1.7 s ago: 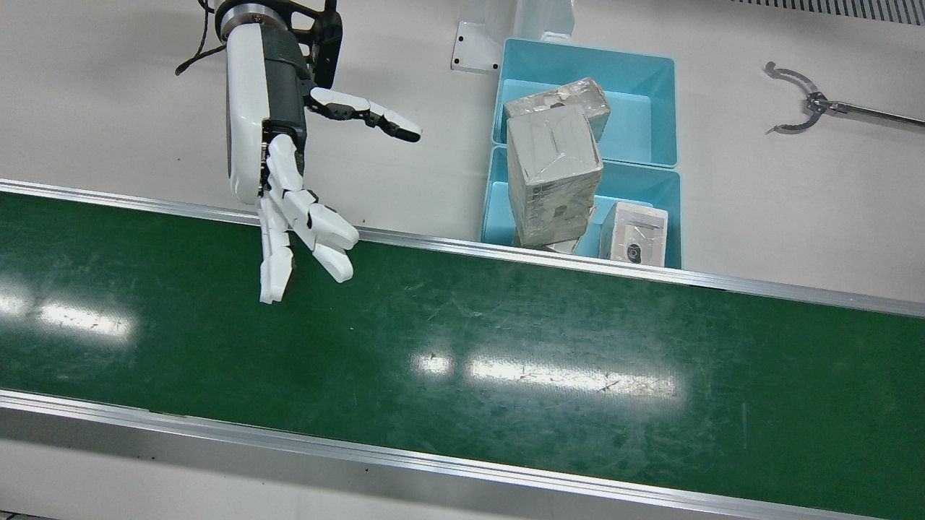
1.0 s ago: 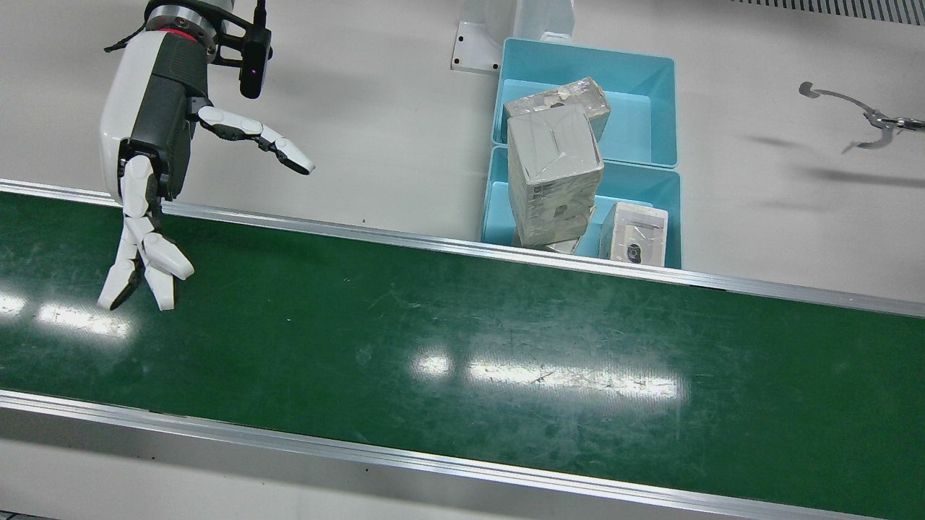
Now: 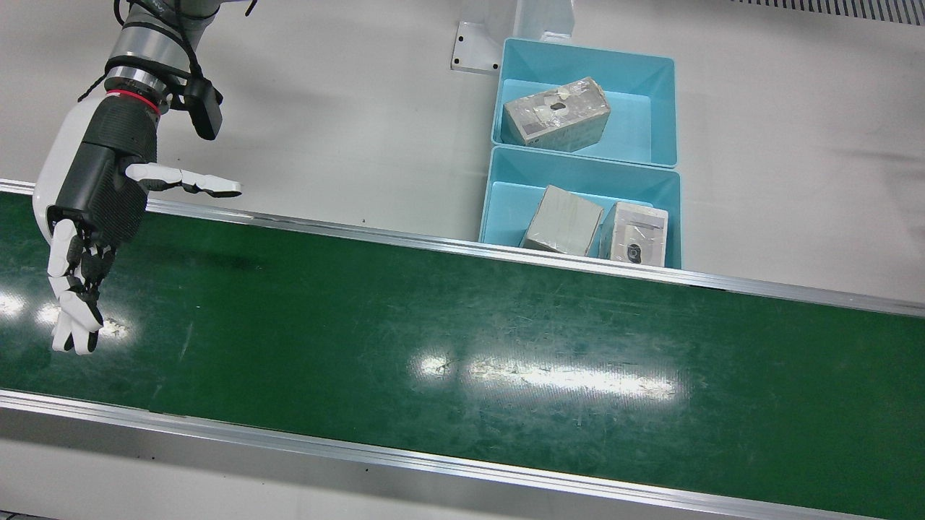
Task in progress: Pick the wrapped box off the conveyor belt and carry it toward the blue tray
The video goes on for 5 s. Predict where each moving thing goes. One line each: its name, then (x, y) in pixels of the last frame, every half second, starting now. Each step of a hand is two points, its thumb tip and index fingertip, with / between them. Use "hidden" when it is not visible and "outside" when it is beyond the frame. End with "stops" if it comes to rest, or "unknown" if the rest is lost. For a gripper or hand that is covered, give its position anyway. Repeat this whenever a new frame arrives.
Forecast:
white plastic-wrapped box with black logo: hidden hidden (919, 419) (912, 412) (904, 405) (878, 394) (843, 387) (807, 380) (757, 373) (702, 366) (660, 360)
plain white wrapped box: (561, 224) (559, 223) (558, 222) (548, 220) (539, 218) (871, 218) hidden hidden hidden hidden hidden
metal reacher tongs: hidden hidden (906, 221) (830, 226) (755, 232) hidden hidden (844, 81) stops
white five-fingered robot hand: (240, 191)/(98, 326) (274, 231)/(168, 353) (307, 270)/(236, 379) (313, 259)/(240, 397) (319, 248)/(244, 415) (322, 252)/(251, 412) (321, 250)/(246, 416) (320, 247)/(240, 422) (318, 247)/(237, 423) (315, 248)/(234, 422) (319, 245)/(242, 419)

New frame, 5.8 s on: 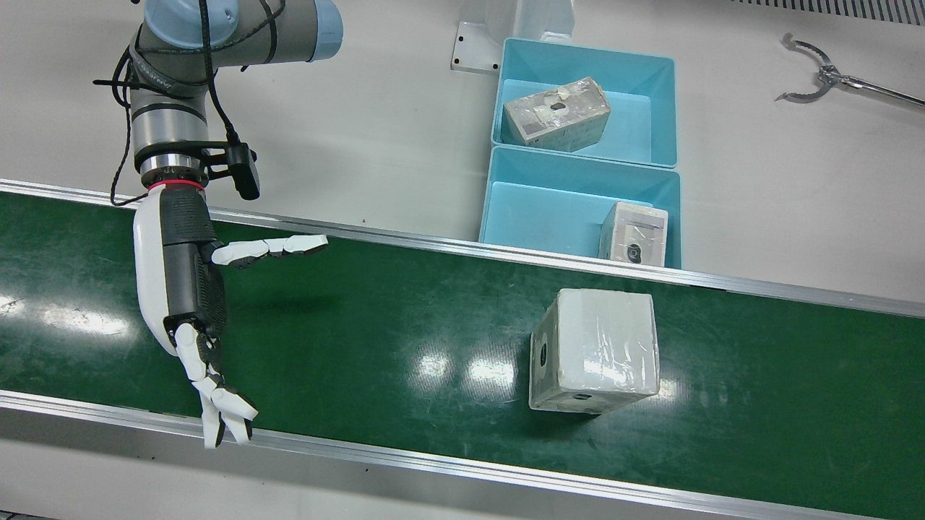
white plastic-wrapped box with black logo: (594, 351) (547, 344) (500, 338) (441, 330) (376, 322) (352, 306) (334, 288) (315, 270) (381, 211) (456, 146) (509, 131)
white five-fingered robot hand: (327, 240)/(256, 415) (332, 238)/(263, 414) (336, 236)/(270, 413) (342, 237)/(279, 413) (348, 239)/(289, 412) (344, 232)/(291, 389) (339, 223)/(291, 363) (334, 213)/(291, 336) (368, 165)/(371, 279) (406, 113)/(459, 218) (464, 101)/(514, 198)

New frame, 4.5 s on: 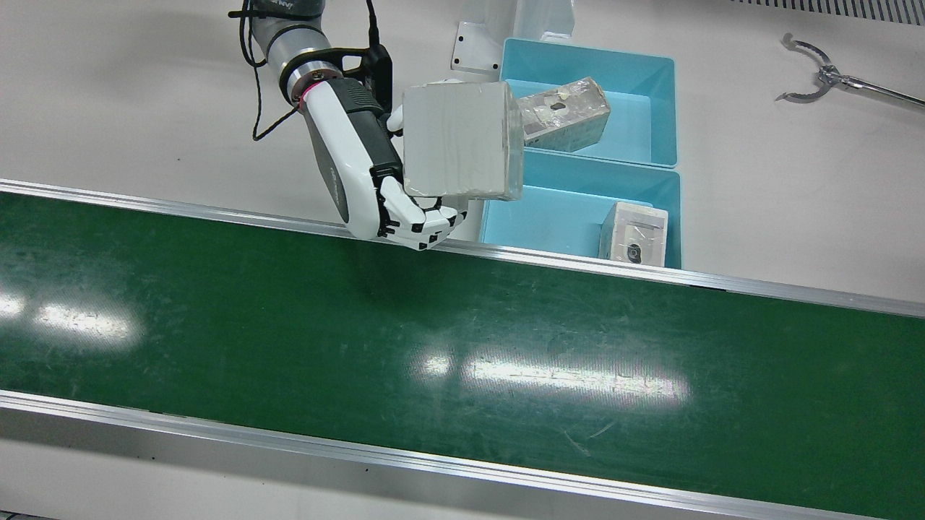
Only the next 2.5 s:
white plastic-wrapped box with black logo: (461, 142) (512, 131) (531, 132) (550, 161) (556, 205) (556, 221)
white five-fingered robot hand: (409, 110)/(465, 214) (468, 100)/(518, 197) (493, 95)/(541, 201) (539, 110)/(566, 209) (529, 116)/(534, 225) (470, 133)/(448, 240)

